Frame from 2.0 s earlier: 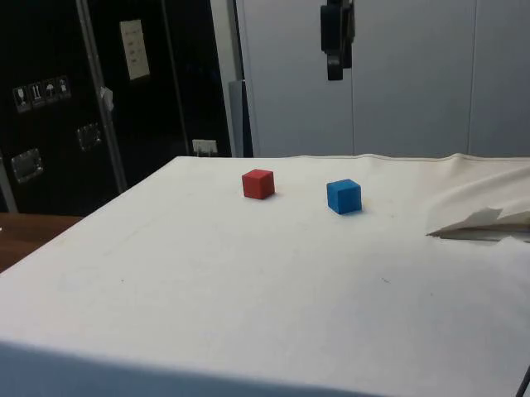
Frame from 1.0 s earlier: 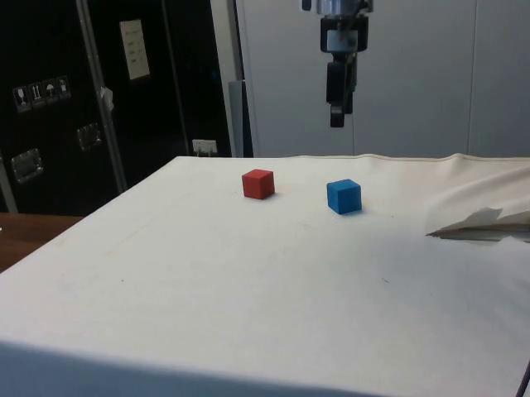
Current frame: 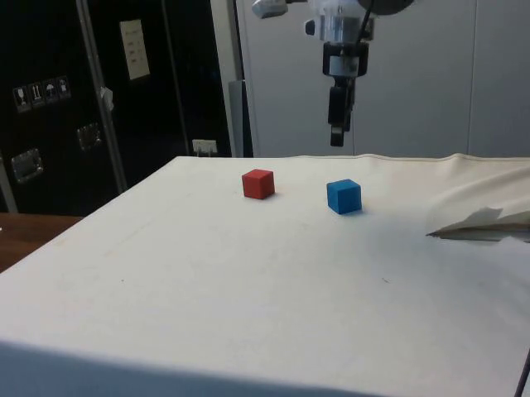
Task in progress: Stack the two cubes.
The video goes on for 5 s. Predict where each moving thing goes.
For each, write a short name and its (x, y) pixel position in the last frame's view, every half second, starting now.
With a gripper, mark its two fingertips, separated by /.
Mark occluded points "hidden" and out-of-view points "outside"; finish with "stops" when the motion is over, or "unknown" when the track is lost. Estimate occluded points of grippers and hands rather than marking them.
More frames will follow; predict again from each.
black robot gripper: (337, 145)/(344, 130) (337, 156)/(340, 140) (341, 168)/(338, 149) (345, 179)/(337, 159) (348, 186)/(336, 164) (347, 190)/(332, 168) (345, 192)/(329, 170) (348, 193)/(330, 172) (354, 196)/(333, 176) (354, 197)/(333, 180) (350, 197)/(330, 183)

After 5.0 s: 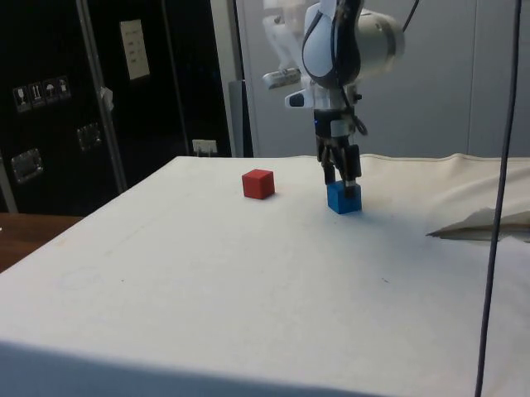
blue cube: (344, 196) (344, 196) (344, 196) (343, 196) (338, 191) (321, 170) (305, 154) (293, 149) (278, 146) (256, 148) (246, 154)
black robot gripper: (350, 197)/(330, 183) (352, 200)/(332, 185) (353, 201)/(333, 186) (350, 202)/(336, 191) (343, 196)/(330, 185) (326, 175)/(314, 165) (310, 159)/(299, 150) (298, 155)/(288, 145) (282, 152)/(273, 142) (260, 153)/(251, 144) (250, 159)/(241, 149)

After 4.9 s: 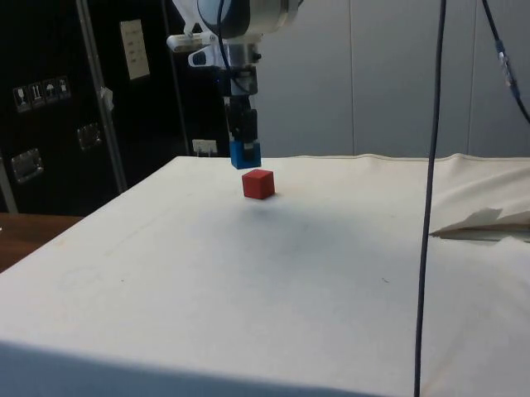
blue cube: (245, 154) (248, 155) (250, 157) (252, 159) (254, 162) stops
black robot gripper: (249, 159)/(240, 149) (252, 160)/(243, 150) (254, 161)/(245, 151) (256, 162)/(246, 151) (258, 163)/(248, 152) (256, 157)/(246, 147) (250, 147)/(241, 138) (245, 136)/(237, 128) (241, 128)/(235, 121) (243, 125)/(236, 118) (248, 125)/(242, 117)

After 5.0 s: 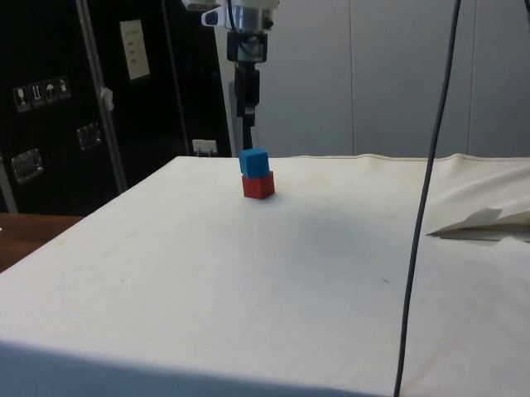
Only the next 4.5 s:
black robot gripper: (248, 125)/(242, 117) (256, 127)/(248, 116) (259, 122)/(249, 111) (261, 117)/(250, 105) (264, 112)/(251, 100) (268, 107)/(251, 94) (271, 105)/(249, 90) (274, 108)/(252, 93) (278, 114)/(258, 99) (281, 120)/(263, 104)

